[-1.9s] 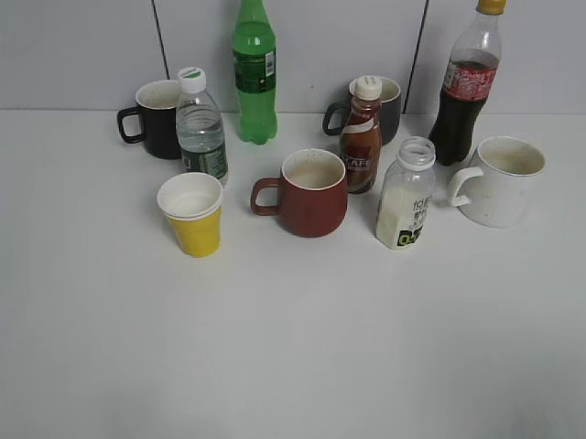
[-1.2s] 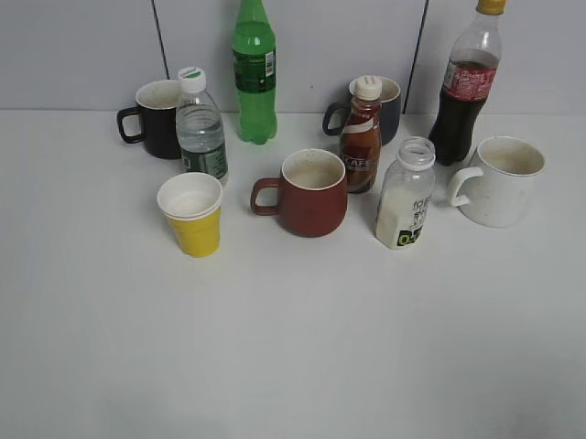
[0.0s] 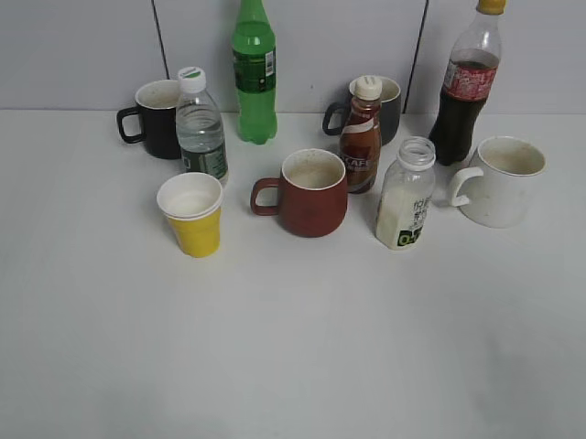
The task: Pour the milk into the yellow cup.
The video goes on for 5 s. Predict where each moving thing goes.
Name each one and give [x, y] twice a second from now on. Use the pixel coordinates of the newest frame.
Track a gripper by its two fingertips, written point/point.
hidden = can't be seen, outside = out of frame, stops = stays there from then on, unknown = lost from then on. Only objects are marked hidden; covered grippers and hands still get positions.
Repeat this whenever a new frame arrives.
yellow paper cup: [192, 214] [192, 214] [192, 214] [194, 214] [197, 214] [204, 212] [202, 206] [200, 186] [199, 171] [199, 168] [206, 179]
clear milk bottle: [406, 194] [406, 194] [406, 194] [406, 194] [406, 194] [406, 194] [406, 194] [407, 194] [407, 194] [409, 193] [402, 161]
robot's left gripper: outside outside [60, 207]/[90, 214] [128, 222]/[160, 251] [172, 207]/[199, 236] [206, 203]/[232, 229] [214, 204]/[233, 220] [214, 182]/[231, 197] [215, 164]/[231, 181] [217, 163]/[233, 181] [226, 177]/[240, 196]
robot's right gripper: outside outside [464, 134]/[509, 123] [423, 199]/[460, 187] [419, 195]/[456, 182] [419, 190]/[456, 178] [414, 201]/[452, 188] [397, 220]/[442, 208] [382, 208]/[424, 197] [383, 206]/[413, 198] [380, 192]/[411, 181]

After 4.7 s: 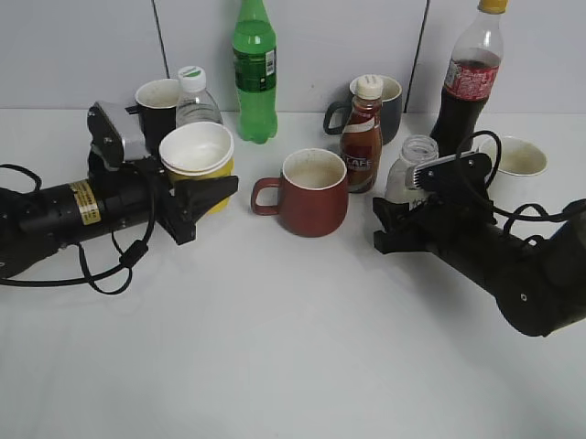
yellow paper cup: [199, 168] [212, 188] [251, 197] [282, 211] [288, 208] [288, 207] [291, 212] [293, 216] [293, 216] [291, 211] [273, 200]
clear milk bottle: [409, 192] [397, 136] [350, 119] [350, 129] [347, 130] [344, 127] [340, 125] [339, 125] [338, 124] [339, 119] [353, 118]
robot's left gripper: [218, 164]/[234, 182] [233, 185]/[246, 204] [269, 194]/[282, 216] [305, 212]/[318, 237] [305, 203]/[320, 227] [306, 204]/[320, 227] [308, 209]/[321, 234] [310, 213]/[322, 239] [310, 215]/[323, 240] [310, 209]/[323, 234] [305, 195]/[319, 218]
robot's right gripper: [383, 206]/[413, 197] [369, 158]/[399, 142] [332, 136]/[353, 105] [338, 143]/[345, 104] [340, 138]/[339, 100] [337, 127]/[333, 88] [335, 119]/[329, 82] [335, 118]/[328, 81] [335, 116]/[327, 79] [332, 117]/[329, 78] [330, 111]/[346, 73]

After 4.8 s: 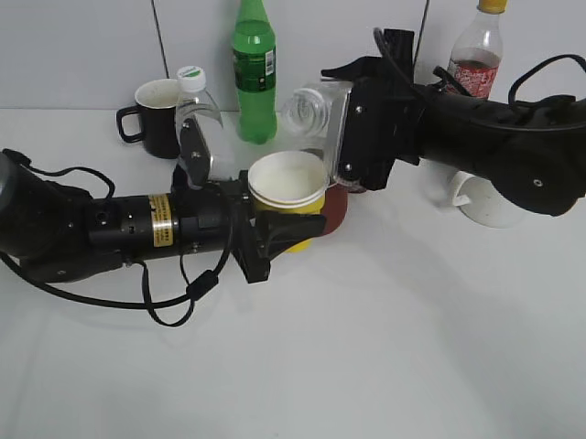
yellow paper cup: [288, 201] [249, 199] [209, 197] [178, 200] [182, 205] [186, 210] [188, 213] stops
clear milk bottle: [341, 113] [372, 126] [403, 139] [428, 147] [425, 153] [422, 160] [416, 175] [409, 193] stops
robot's left gripper: [307, 198]/[322, 221] [266, 176]/[281, 196] [202, 178]/[219, 194] [191, 196]/[209, 211] [198, 208]/[216, 221] [197, 207]/[223, 226] [194, 214]/[221, 234] [185, 224]/[213, 242] [167, 231]/[197, 251] [147, 234]/[178, 256] [105, 230]/[143, 245]
robot's right gripper: [328, 118]/[334, 77] [341, 99]/[369, 72] [388, 146]/[420, 134] [393, 172]/[424, 160] [386, 184]/[416, 172] [386, 183]/[416, 172] [384, 202]/[414, 191] [379, 207]/[408, 197] [378, 213]/[414, 201] [388, 228]/[424, 214] [407, 257]/[445, 247]

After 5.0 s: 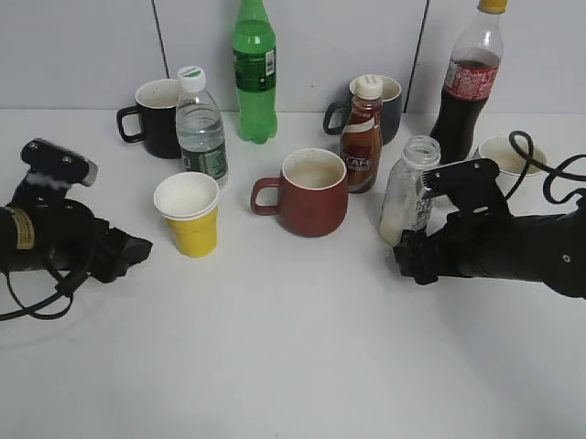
robot's left gripper: [109, 229]/[146, 246] [57, 253]/[108, 259] outside outside outside stops
robot's right gripper: [405, 255]/[443, 245] [445, 255]/[490, 246] [506, 264]/[557, 247] outside outside outside outside outside/[521, 173] outside outside outside

